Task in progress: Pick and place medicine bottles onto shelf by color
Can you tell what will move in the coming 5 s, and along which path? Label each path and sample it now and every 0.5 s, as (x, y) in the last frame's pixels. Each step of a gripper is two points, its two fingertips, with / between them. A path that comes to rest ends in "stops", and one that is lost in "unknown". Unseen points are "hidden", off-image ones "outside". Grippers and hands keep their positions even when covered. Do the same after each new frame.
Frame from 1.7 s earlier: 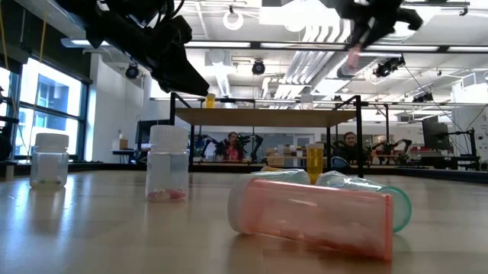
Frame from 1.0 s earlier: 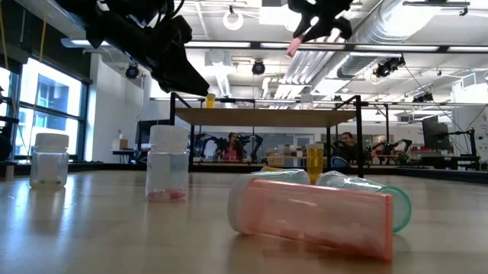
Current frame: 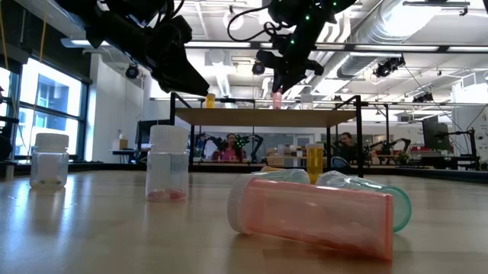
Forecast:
robot's left gripper: (207, 94)/(208, 89) (207, 94)/(208, 89) (207, 94)/(208, 89) (207, 94)/(208, 89) (202, 99)/(203, 94) (199, 76)/(194, 64) (202, 64)/(194, 51) (213, 56)/(202, 41) (242, 67)/(231, 52) (270, 123)/(265, 118) (265, 169)/(260, 169)
robot's right gripper: (275, 92)/(280, 93) (271, 99)/(276, 99) (271, 99)/(277, 99) (268, 96)/(278, 96) (267, 65)/(276, 67) (281, 49)/(290, 51) (306, 39)/(314, 37) (340, 55)/(348, 51) (341, 52)/(353, 50) stops

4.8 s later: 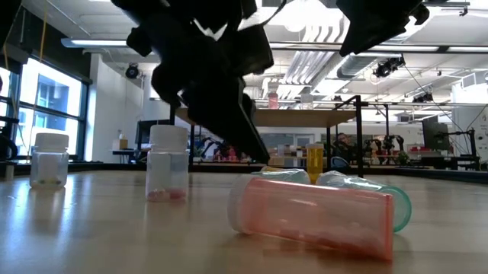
teal pill bottle: (280, 182) (280, 182) (281, 182) (282, 182) (283, 182) (283, 182) (284, 181) (277, 171) (251, 123) (223, 68) (215, 47)
clear bottle with red pills: (168, 164) (168, 164) (168, 164) (168, 164) (168, 164) (160, 163) (117, 163) (71, 183) (70, 183) (75, 185) (74, 185)
robot's left gripper: (266, 160)/(261, 160) (264, 170)/(261, 169) (261, 171)/(258, 169) (261, 170)/(261, 169) (266, 164)/(267, 158) (266, 176)/(268, 175) (264, 193)/(266, 194) (263, 192)/(262, 194) (241, 137)/(240, 135) (218, 79)/(216, 74) (213, 49)/(211, 45)
robot's right gripper: (341, 54)/(354, 52) (341, 54)/(353, 52) (341, 54)/(353, 52) (341, 53)/(353, 52) (341, 53)/(353, 52) (340, 53)/(352, 52) (340, 53)/(352, 52) (340, 53)/(352, 52) (339, 53)/(351, 52) (307, 44)/(319, 45) (243, 6)/(250, 16)

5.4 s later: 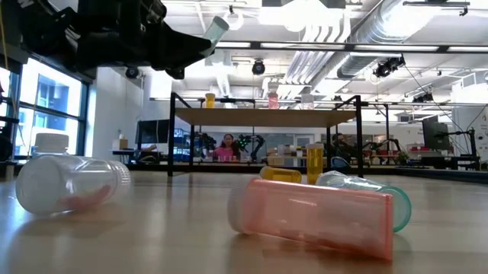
teal pill bottle: (212, 37) (211, 33) (212, 31) (212, 29) (213, 29) (213, 30) (216, 39) (226, 46) (251, 43) (249, 60) (244, 91)
robot's left gripper: (214, 49)/(212, 46) (214, 47)/(211, 42) (214, 41)/(211, 36) (214, 40)/(211, 35) (215, 40)/(213, 35) (216, 39)/(214, 34) (218, 52)/(216, 44) (203, 56)/(203, 48) (188, 52)/(187, 44) stops
robot's right gripper: outside outside (217, 12)/(219, 22) (216, 10)/(218, 19) (217, 15)/(219, 21) (218, 16)/(219, 21) (219, 23)/(221, 27) (228, 30)/(231, 33) (252, 32)/(257, 35) (248, 49)/(253, 52) (242, 85)/(246, 86)

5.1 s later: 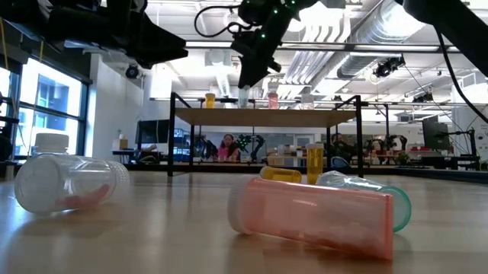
robot's left gripper: (188, 54)/(186, 45) (188, 54)/(186, 46) (188, 54)/(186, 46) (188, 54)/(186, 46) (188, 54)/(186, 46) (187, 60)/(184, 53) (180, 79)/(176, 74) (173, 74)/(169, 68) (168, 76)/(165, 68) (161, 61)/(163, 56) (148, 88)/(146, 79)
robot's right gripper: (242, 87)/(246, 88) (237, 87)/(241, 88) (239, 94)/(242, 94) (238, 96)/(244, 97) (241, 81)/(247, 82) (256, 69)/(261, 72) (263, 59)/(266, 62) (270, 79)/(270, 82) (237, 81)/(235, 85) (157, 77)/(161, 82) (157, 77)/(163, 78)

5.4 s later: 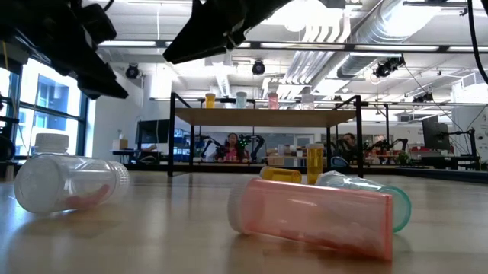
clear bottle with white label: (50, 161) (50, 161) (50, 161) (50, 161) (52, 162) (58, 162) (60, 162) (90, 128) (121, 93) (151, 59) (164, 55)
robot's left gripper: (125, 95)/(114, 81) (86, 105)/(66, 88) (52, 126)/(23, 113) (48, 154)/(23, 152) (63, 168)/(42, 172) (74, 178)/(57, 186) (70, 180)/(58, 185) (100, 156)/(86, 158) (148, 105)/(136, 105) (171, 79)/(160, 76) (179, 81)/(171, 79)
robot's right gripper: (168, 58)/(173, 61) (177, 69)/(181, 71) (182, 75)/(186, 77) (184, 77)/(187, 78) (186, 79)/(189, 80) (188, 82)/(191, 82) (188, 82)/(191, 82) (179, 71)/(183, 75) (156, 37)/(161, 45) (153, 24)/(159, 31) outside/(165, 12)

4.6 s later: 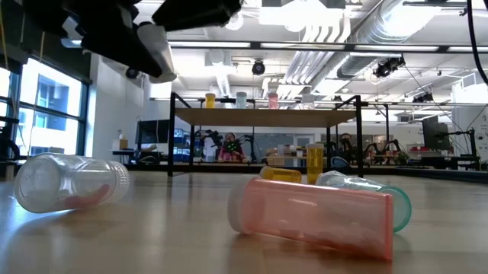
clear bottle with white label: (157, 53) (165, 56) (172, 52) (178, 45) (182, 40) (183, 41) (193, 40) (234, 19) (273, 11) (301, 52) (306, 67)
robot's left gripper: (173, 79)/(163, 77) (180, 80)/(172, 78) (185, 75)/(179, 73) (195, 62)/(191, 57) (196, 60)/(192, 55) (196, 60)/(192, 55) (198, 60)/(190, 53) (191, 48)/(183, 38) stops
robot's right gripper: (156, 18)/(162, 25) (161, 5)/(167, 17) (166, 13)/(173, 29) (172, 19)/(178, 35) (171, 19)/(176, 32) (172, 22)/(176, 31) (178, 26)/(181, 35) outside outside/(272, 0) (296, 42)/(301, 44) (304, 64)/(309, 66)

